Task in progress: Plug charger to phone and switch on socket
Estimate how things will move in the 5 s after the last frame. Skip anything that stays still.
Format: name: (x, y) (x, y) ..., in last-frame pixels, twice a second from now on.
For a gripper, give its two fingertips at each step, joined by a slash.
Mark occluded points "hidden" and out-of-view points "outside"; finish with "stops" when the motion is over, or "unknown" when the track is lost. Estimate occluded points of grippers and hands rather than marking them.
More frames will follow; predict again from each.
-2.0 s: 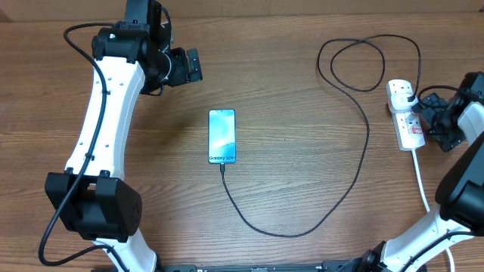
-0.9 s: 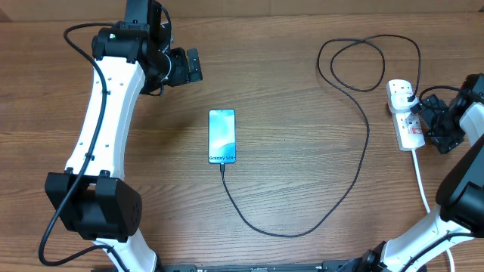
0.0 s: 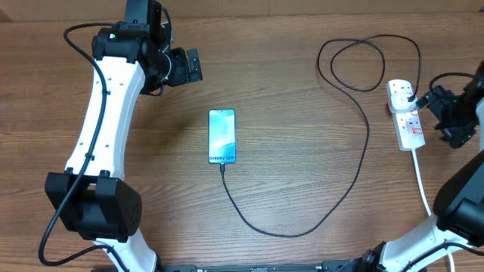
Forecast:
robot's left gripper: (163, 85)/(200, 74) (163, 85)/(199, 74) (163, 85)/(200, 74) (163, 85)/(200, 74) (164, 85)/(200, 74) (150, 90)/(192, 81) (148, 73)/(189, 67) (172, 103)/(206, 103) (170, 151)/(202, 150) (166, 165)/(197, 164) (152, 174)/(185, 170)

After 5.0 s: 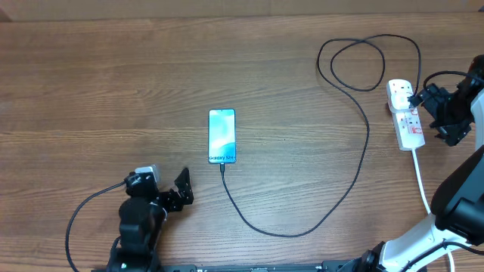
robot's left gripper: (152, 174)/(185, 170) (133, 160)/(173, 161) stops
robot's right gripper: (412, 107)/(437, 135) (412, 107)/(437, 135) (412, 107)/(437, 135) (412, 107)/(437, 135) (415, 99)/(442, 127) (393, 68)/(427, 92) (349, 90)/(384, 103) (334, 138)/(366, 146) (330, 163)/(361, 169) (328, 169)/(359, 173) (333, 161)/(366, 162)

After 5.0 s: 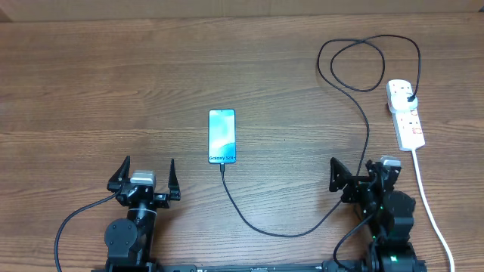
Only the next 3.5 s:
robot's right gripper: (333, 161)/(366, 162) (340, 154)/(375, 152) (343, 153)/(379, 150) stops

